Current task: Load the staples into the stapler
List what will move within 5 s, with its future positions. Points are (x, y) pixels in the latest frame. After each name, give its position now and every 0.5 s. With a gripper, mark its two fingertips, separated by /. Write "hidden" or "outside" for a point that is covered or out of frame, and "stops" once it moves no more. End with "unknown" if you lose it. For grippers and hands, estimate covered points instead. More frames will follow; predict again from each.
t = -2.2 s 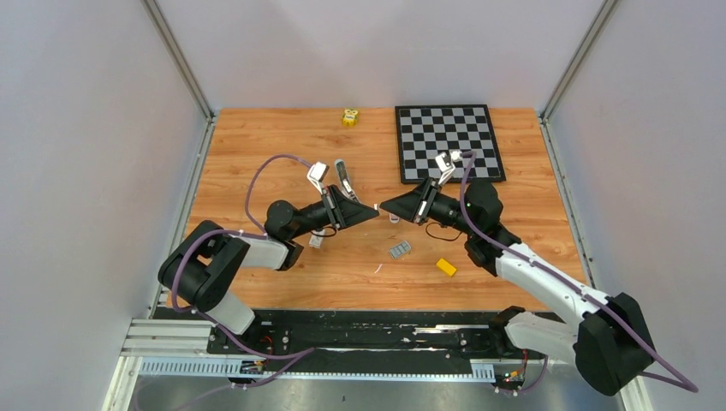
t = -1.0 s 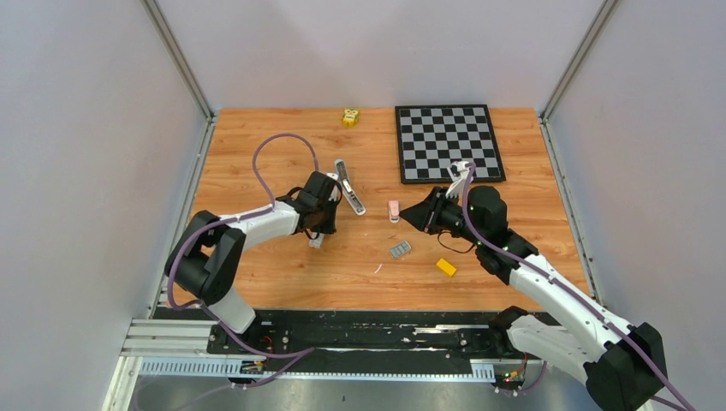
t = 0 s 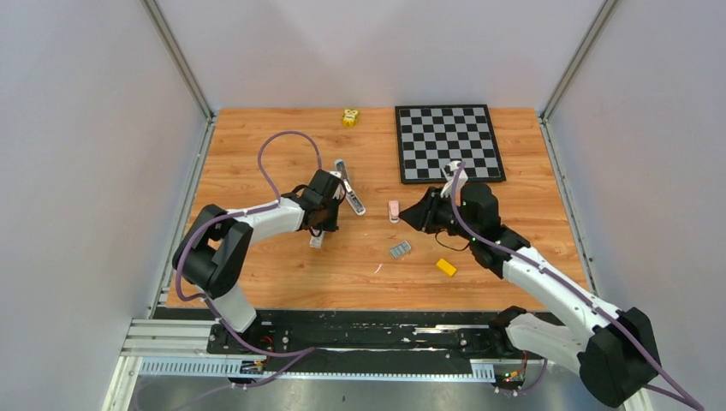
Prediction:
robot's left gripper: (331, 226)/(335, 226) (328, 216)/(332, 216) (327, 213)/(331, 214) (328, 216)/(332, 216) (333, 213)/(337, 213) (341, 204)/(344, 204) (349, 201)/(353, 201) (348, 204)/(352, 204) (347, 203)/(351, 204) (346, 205)/(350, 205) (342, 205)/(345, 205)
robot's right gripper: (400, 213)/(404, 213) (377, 199)/(381, 198) (365, 199)/(368, 199) (359, 209)/(361, 209) (358, 214)/(360, 214) (373, 217)/(383, 214) (385, 223)/(412, 214) (391, 227)/(418, 218) stops

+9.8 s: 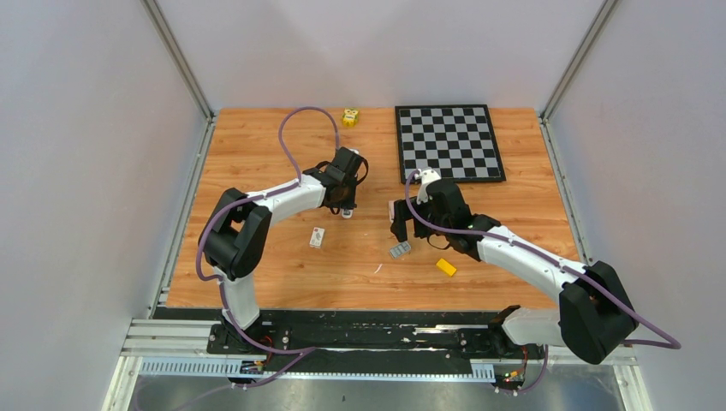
light blue and white stapler: (351, 188) (351, 188) (350, 189) (349, 206) (357, 211) (362, 213) (362, 213) (362, 214) (360, 221) stops
robot's left gripper: (344, 204)/(350, 204) (343, 204)/(351, 205) (345, 205)/(350, 206) (341, 222)/(346, 223) (351, 229)/(358, 232) (346, 219)/(353, 221) (348, 228)/(353, 228) (347, 230)/(351, 231) (349, 229)/(352, 230) (347, 229)/(352, 230) (334, 218)/(345, 219)
robot's right gripper: (392, 228)/(420, 219) (393, 228)/(421, 219) (394, 229)/(422, 220) (393, 208)/(421, 202) (387, 191)/(402, 188) (374, 181)/(384, 178) (369, 183)/(377, 181) (367, 187)/(372, 186) (364, 201)/(371, 198) (365, 210)/(372, 207) (363, 213)/(373, 211)

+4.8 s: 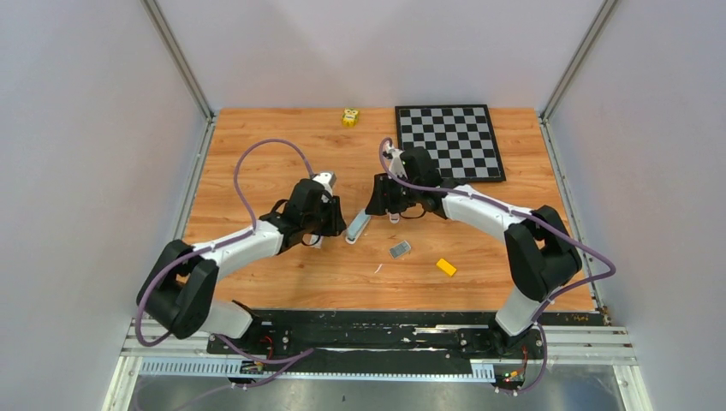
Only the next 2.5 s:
robot's right gripper: (366, 211)/(376, 209) (360, 217)/(370, 216) (357, 220)/(367, 219) (359, 225)/(369, 225) (362, 222)/(375, 220) (388, 211)/(419, 203)

